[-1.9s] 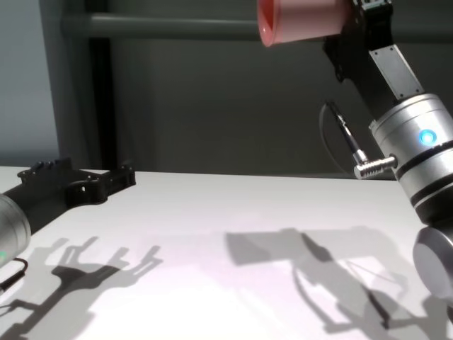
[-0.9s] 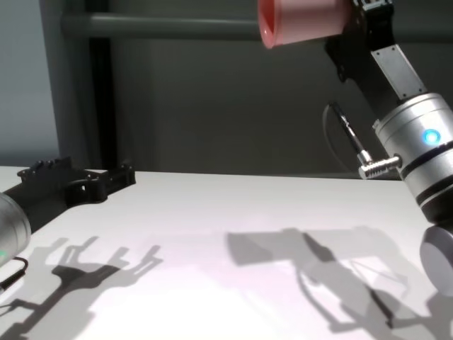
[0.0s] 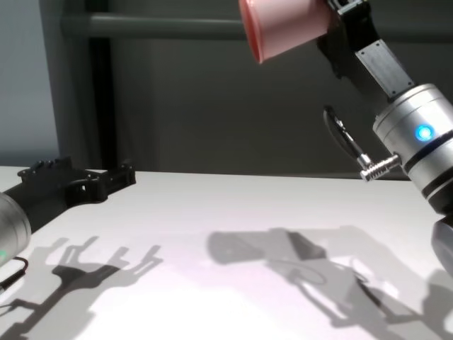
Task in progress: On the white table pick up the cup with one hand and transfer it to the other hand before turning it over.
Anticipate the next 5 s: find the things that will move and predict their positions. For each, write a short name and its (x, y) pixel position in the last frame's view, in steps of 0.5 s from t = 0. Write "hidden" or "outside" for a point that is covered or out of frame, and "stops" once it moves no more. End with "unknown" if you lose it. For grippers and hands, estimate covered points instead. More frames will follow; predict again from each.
pink cup: (286, 21) (265, 42) (243, 79) (232, 109) (220, 139) (215, 165) (211, 190) (207, 213) (205, 223) (203, 226) (202, 229)
robot's right gripper: outside (290, 15) (264, 52) (247, 83) (229, 116) (215, 143) (209, 173) (207, 192) (205, 201) stops

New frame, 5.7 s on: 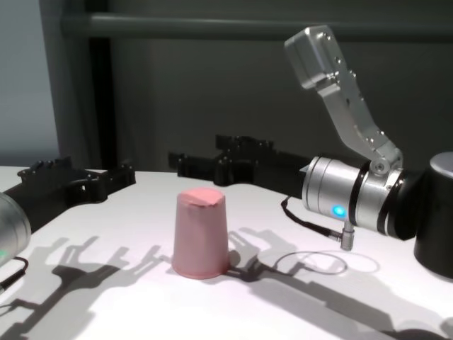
robot's right gripper: (201, 156) (242, 139) (279, 143) (300, 150) (315, 152) (341, 154) (368, 157) (385, 146) stops

